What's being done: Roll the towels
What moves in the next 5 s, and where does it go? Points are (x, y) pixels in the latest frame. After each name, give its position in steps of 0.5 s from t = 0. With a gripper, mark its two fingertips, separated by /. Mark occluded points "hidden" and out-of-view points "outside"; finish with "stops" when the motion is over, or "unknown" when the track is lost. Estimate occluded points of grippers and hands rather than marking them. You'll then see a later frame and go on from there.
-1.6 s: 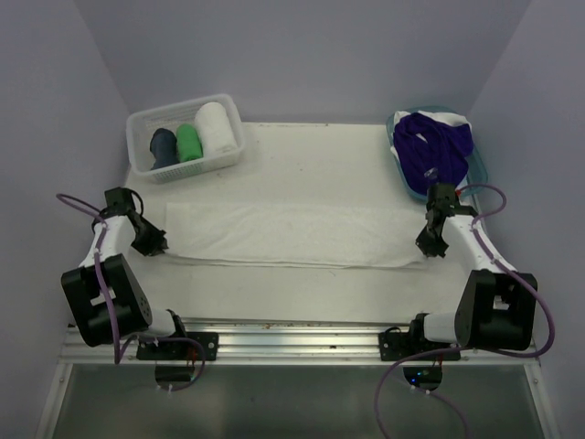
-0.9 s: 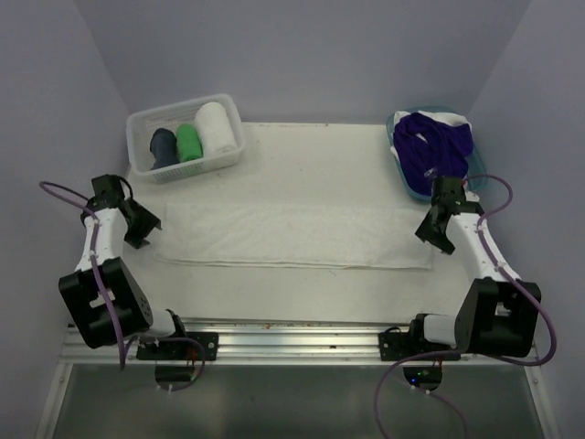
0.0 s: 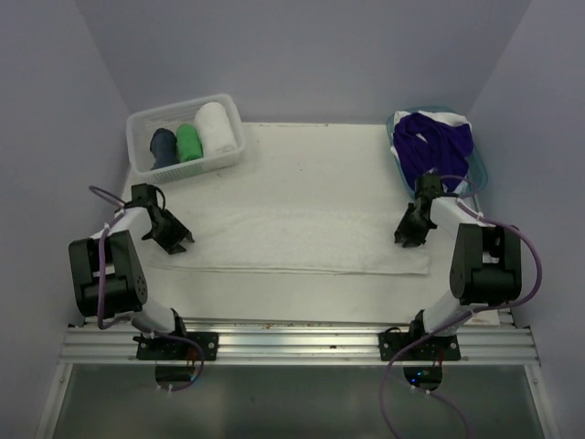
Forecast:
white towel: (291, 241) (284, 246) (277, 251) (277, 252) (281, 250) (283, 248) (289, 246) (297, 243) stops
robot's left gripper: (184, 250)/(191, 241) (167, 256)/(175, 247) (161, 252)/(169, 243) (161, 252)/(169, 243) (159, 247)/(170, 236) (151, 242)/(168, 229) (152, 245)/(168, 231) (166, 244)/(185, 231) (159, 246)/(178, 236) (175, 246)/(178, 244) (172, 238)/(172, 238)
robot's right gripper: (397, 242)/(404, 245) (404, 245)/(409, 247) (404, 233)/(406, 234) (396, 224)/(400, 225) (402, 234)/(404, 235) (405, 225)/(407, 226) (386, 240)/(389, 242) (400, 230)/(403, 232) stops

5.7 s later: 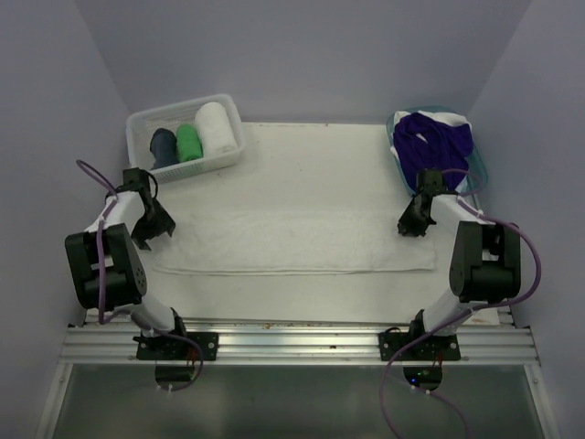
white towel: (296, 241) (296, 241) (279, 238) (254, 231) (249, 227) (270, 231) (281, 234) (287, 234) (291, 235) (293, 236) (295, 238)
robot's left gripper: (151, 248)/(169, 235) (164, 246)/(174, 239) (162, 238)/(163, 238) (123, 185)/(123, 184) (181, 166)/(182, 166) (271, 200)/(271, 200) (307, 218)/(307, 218) (317, 213)/(318, 213) (335, 214)/(335, 214) (342, 220)/(342, 220) (346, 228)/(350, 227)
robot's right gripper: (401, 231)/(404, 233) (401, 231)/(404, 233) (401, 231)/(405, 233) (387, 232)/(393, 235) (356, 238)/(365, 241) (354, 238)/(363, 241) (355, 239)/(362, 241) (354, 240)/(357, 241) stops

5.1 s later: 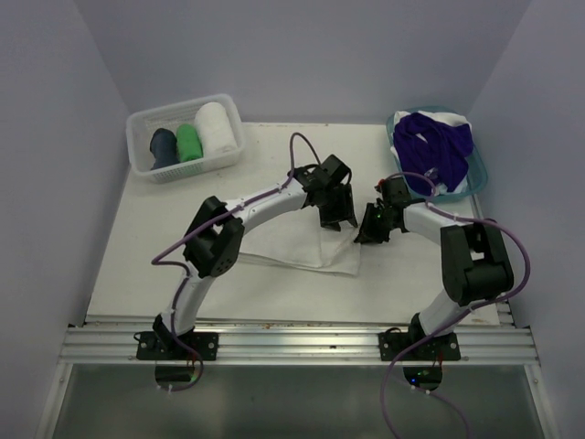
white towel: (295, 238) (295, 238) (295, 238) (295, 238) (294, 236) (291, 229) (285, 229) (287, 225) (289, 220) stops
robot's left gripper: (342, 229)/(357, 226) (305, 200)/(323, 193) (259, 224)/(275, 218) (248, 225)/(265, 220) (240, 250)/(254, 245) (260, 259)/(277, 256) (240, 252)/(256, 248) (241, 258)/(255, 253) (265, 261)/(279, 257) (266, 253)/(269, 253) (251, 251)/(264, 249)
robot's right gripper: (356, 240)/(360, 241) (372, 224)/(384, 228) (350, 243)/(358, 245) (348, 237)/(357, 238) (345, 256)/(353, 258) (328, 190)/(337, 191) (311, 228)/(321, 228) (280, 268)/(289, 265) (309, 246)/(319, 244) (307, 268)/(314, 266) (312, 261)/(321, 259)

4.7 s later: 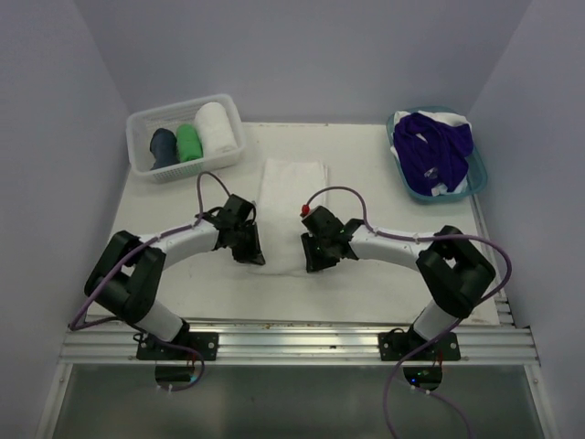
white towel: (291, 218) (291, 218) (291, 218) (291, 217) (291, 213) (292, 200) (292, 193) stops
robot's left gripper: (262, 262)/(263, 261) (246, 256)/(265, 253) (246, 273)/(260, 270) (255, 272)/(259, 271) (261, 256)/(261, 256) (263, 225)/(263, 225) (263, 211)/(263, 211) (261, 209)/(270, 205) (267, 200)/(276, 196) (279, 206)/(286, 203) (280, 204)/(286, 202)
robot's right gripper: (308, 269)/(315, 268) (313, 264)/(326, 261) (316, 279)/(330, 276) (318, 275)/(323, 275) (322, 267)/(323, 267) (323, 237)/(323, 237) (319, 220)/(319, 220) (319, 216)/(319, 216) (322, 215)/(322, 215) (322, 209)/(328, 209) (316, 195)/(319, 194)

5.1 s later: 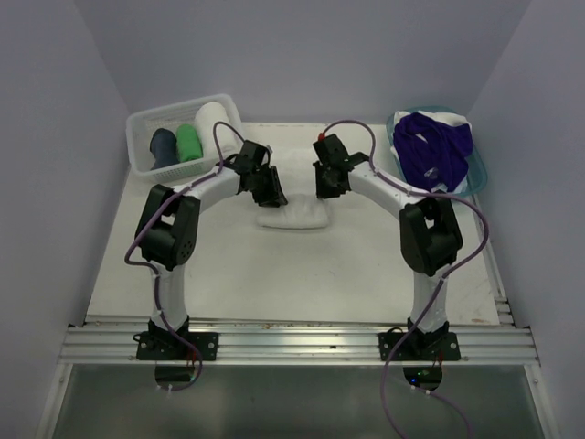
white towel: (293, 189) (293, 189) (292, 189) (298, 207) (306, 229) stops
robot's left gripper: (279, 204)/(286, 202) (278, 204)/(284, 202) (277, 204)/(284, 202) (272, 224)/(279, 222) (271, 232)/(277, 231) (272, 229)/(278, 228) (271, 229)/(278, 228) (271, 229)/(278, 228) (267, 227)/(282, 224) (249, 197)/(271, 191) (247, 245)/(270, 234)
robot's right gripper: (321, 196)/(324, 196) (323, 190)/(330, 189) (311, 204)/(315, 203) (306, 249)/(309, 248) (303, 256)/(309, 255) (302, 255)/(308, 254) (276, 263)/(290, 251) (279, 274)/(291, 256) (287, 263)/(288, 262) (287, 264)/(288, 263) (284, 266)/(284, 266)

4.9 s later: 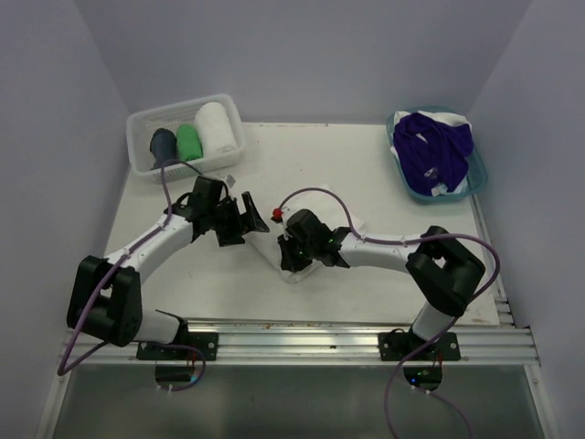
robot's left gripper: (245, 240)/(268, 229) (250, 244)/(271, 231) (266, 234)/(267, 234) (263, 238)/(264, 238) (262, 239)/(263, 238) (258, 239)/(264, 235) (248, 232)/(258, 225) (260, 235)/(273, 230) (257, 222)/(268, 218) (272, 233)/(274, 232) (280, 233)/(281, 232)
robot's right gripper: (283, 266)/(284, 266) (285, 266)/(285, 266) (281, 271)/(295, 261) (269, 266)/(284, 248) (269, 270)/(282, 253) (278, 258)/(279, 258) (278, 253)/(279, 253) (281, 255)/(281, 255) stops

